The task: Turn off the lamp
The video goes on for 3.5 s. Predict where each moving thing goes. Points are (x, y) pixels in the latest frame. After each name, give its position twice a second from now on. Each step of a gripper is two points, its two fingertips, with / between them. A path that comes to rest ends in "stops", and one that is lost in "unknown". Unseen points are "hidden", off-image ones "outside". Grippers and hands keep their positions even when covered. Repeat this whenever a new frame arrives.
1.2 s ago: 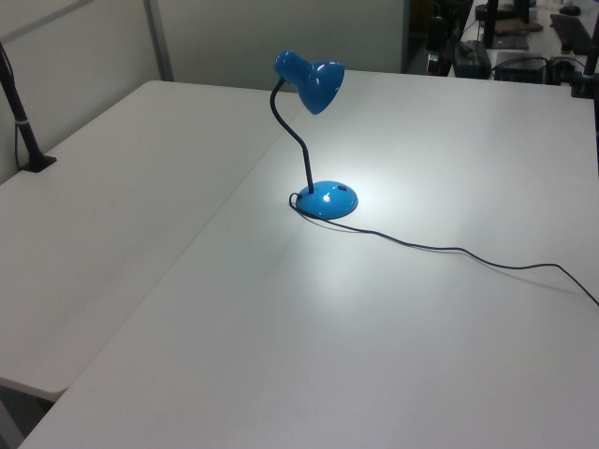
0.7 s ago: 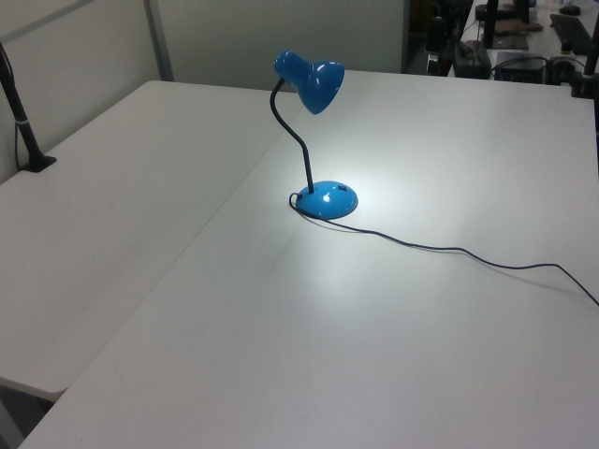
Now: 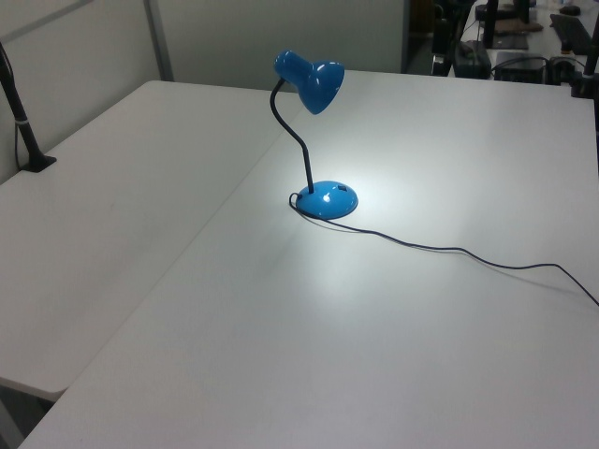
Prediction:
gripper: (447, 58)/(438, 74) (435, 73)/(438, 90) (397, 117)/(397, 126) (359, 160)/(359, 160) (346, 184)/(346, 184) (344, 187)/(344, 187) (345, 189)/(345, 189) (373, 188)/(373, 188)

